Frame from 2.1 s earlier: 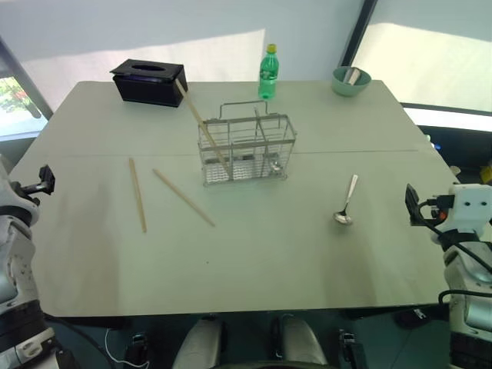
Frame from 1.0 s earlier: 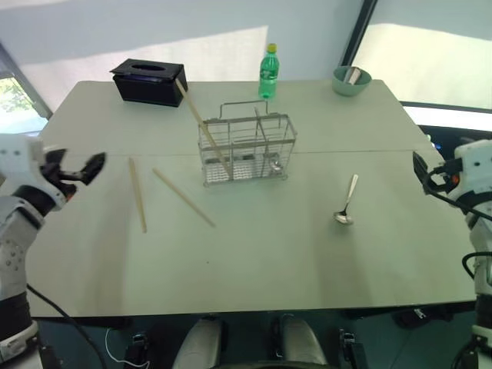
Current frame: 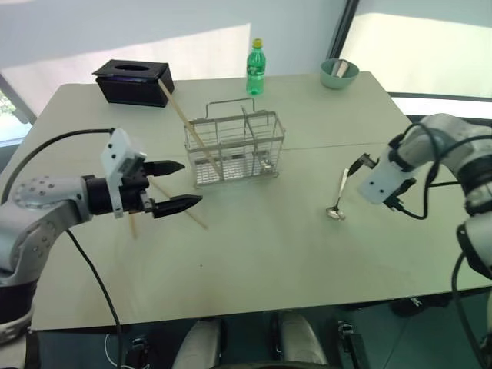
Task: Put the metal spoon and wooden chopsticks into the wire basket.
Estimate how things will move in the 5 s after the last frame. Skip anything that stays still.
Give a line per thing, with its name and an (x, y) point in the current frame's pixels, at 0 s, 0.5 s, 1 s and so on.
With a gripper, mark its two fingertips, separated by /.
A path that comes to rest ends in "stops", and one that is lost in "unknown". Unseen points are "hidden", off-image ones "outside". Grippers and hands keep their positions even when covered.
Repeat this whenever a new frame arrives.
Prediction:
metal spoon: (339, 196) (337, 197) (334, 198) (324, 176) (309, 105) (287, 87) (266, 135) (265, 136) (267, 136) (268, 136) (271, 136)
wooden chopstick: (128, 201) (126, 202) (125, 203) (126, 202) (131, 198) (131, 198) (131, 198) (133, 196) (135, 194) (133, 191) (127, 182)
wooden chopstick: (175, 201) (174, 201) (172, 201) (173, 201) (178, 199) (178, 199) (178, 199) (180, 198) (182, 198) stops
left gripper: (203, 198)/(185, 166) (201, 196)/(181, 165) (199, 191)/(178, 161) (200, 182)/(178, 153) (196, 167)/(174, 137) (196, 160)/(173, 130) (185, 151)/(158, 124) (147, 134)/(115, 120) (132, 154)/(99, 148) (139, 167)/(113, 162) (124, 162)/(114, 161)
right gripper: (347, 175)/(378, 188) (338, 182)/(359, 190) (336, 185)/(345, 190) (327, 167)/(332, 169) (304, 104)/(306, 100) (284, 80)/(293, 75) (271, 112)/(298, 94) (286, 147)/(299, 110) (277, 208)/(284, 169) (273, 216)/(281, 178) (275, 215)/(284, 178)

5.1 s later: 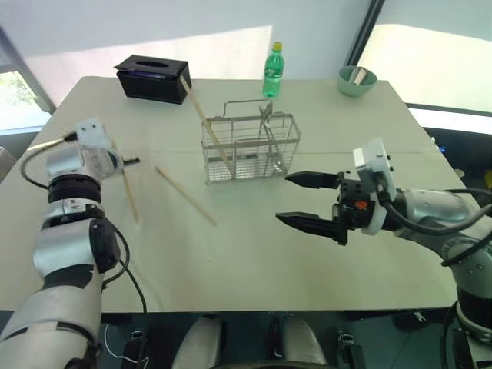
wooden chopstick: (125, 181) (143, 89) (220, 78) (224, 115) (225, 117) (225, 117) (227, 118) (224, 117) stops
wooden chopstick: (186, 196) (188, 195) (188, 195) (188, 195) (188, 195) (188, 195) (181, 201) (155, 176) (167, 66) (215, 77) (231, 113)
left gripper: (121, 161)/(115, 161) (137, 69)/(131, 69) (222, 55)/(217, 55) (210, 55)/(186, 58) (169, 76)/(136, 87) (165, 157)/(140, 168) (164, 174)/(155, 177) (136, 146)/(131, 147) outside (228, 17)/(222, 17) (242, 43)/(212, 38)
right gripper: (275, 215)/(284, 178) (278, 210)/(288, 175) (278, 207)/(291, 174) (291, 194)/(307, 163) (290, 193)/(305, 163) (284, 198)/(298, 167) (285, 196)/(301, 166) (286, 191)/(302, 162) (285, 189)/(301, 160) (291, 189)/(309, 163) (295, 185)/(315, 160)

